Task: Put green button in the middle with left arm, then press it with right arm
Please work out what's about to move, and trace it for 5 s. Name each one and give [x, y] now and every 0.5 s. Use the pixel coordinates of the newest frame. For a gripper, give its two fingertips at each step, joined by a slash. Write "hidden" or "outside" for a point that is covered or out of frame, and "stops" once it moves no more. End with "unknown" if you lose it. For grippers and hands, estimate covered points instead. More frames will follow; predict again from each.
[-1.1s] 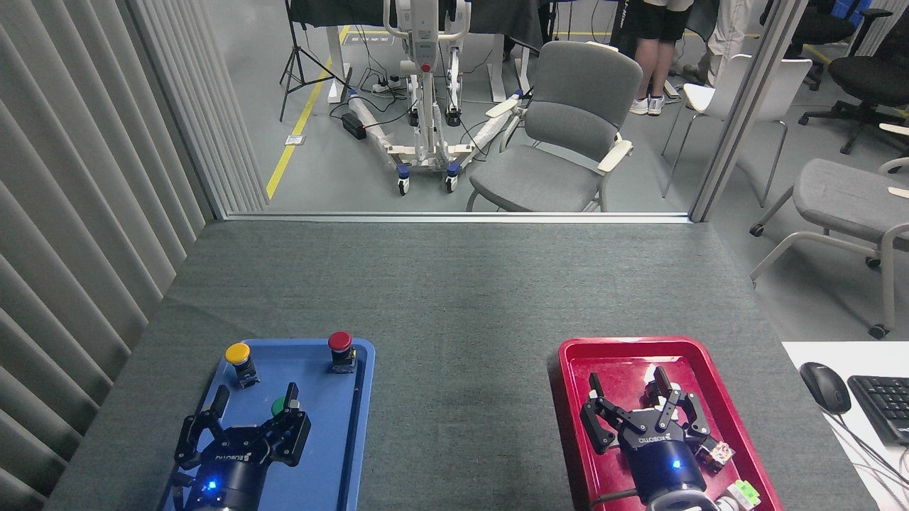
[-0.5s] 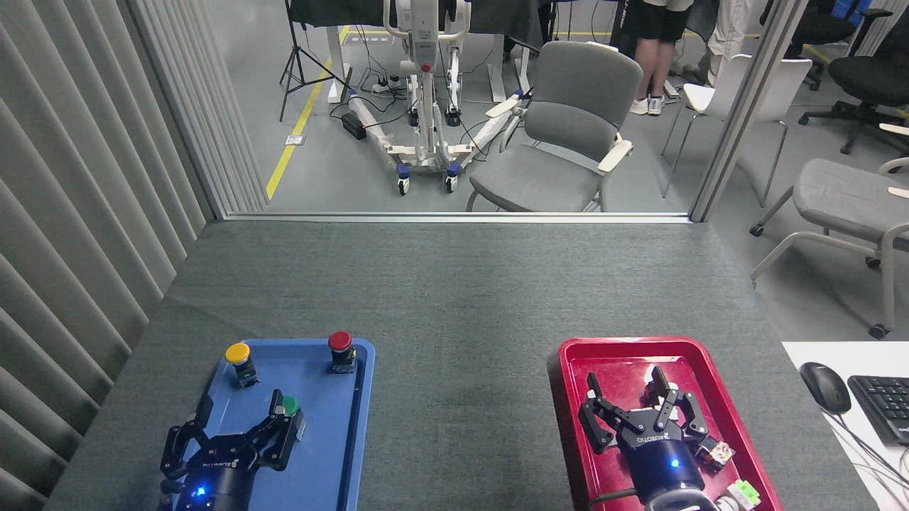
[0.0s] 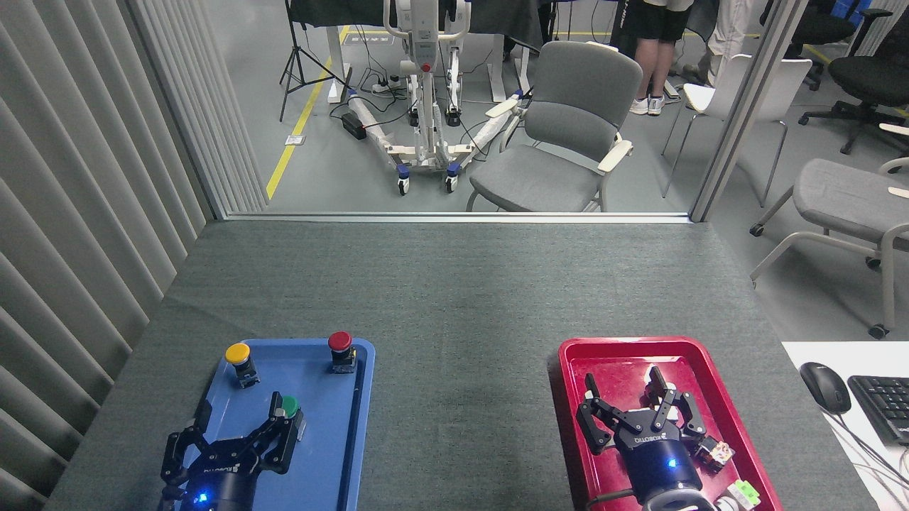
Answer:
green push button: [288, 417] [288, 417] [288, 417] [288, 417] [314, 413] [389, 401] [465, 413] [471, 423] [464, 428] stops
robot's left gripper: [208, 399]/[272, 391] [217, 431]/[281, 425] [241, 430]/[298, 426] [258, 417]/[300, 414] [283, 411]/[287, 411] [376, 387]/[376, 387] [499, 412]/[499, 412] [453, 411]/[499, 440] [425, 388]/[475, 418] [272, 380]/[334, 387] [257, 385]/[320, 389]
robot's right gripper: [650, 368]/[590, 375] [652, 368]/[592, 375] [653, 369]/[593, 376] [652, 369]/[592, 376] [651, 369]/[592, 376] [652, 371]/[593, 378] [654, 372]/[594, 378] [635, 376]/[583, 383] [569, 382]/[562, 384] [490, 397]/[488, 397] [464, 412]/[461, 414]

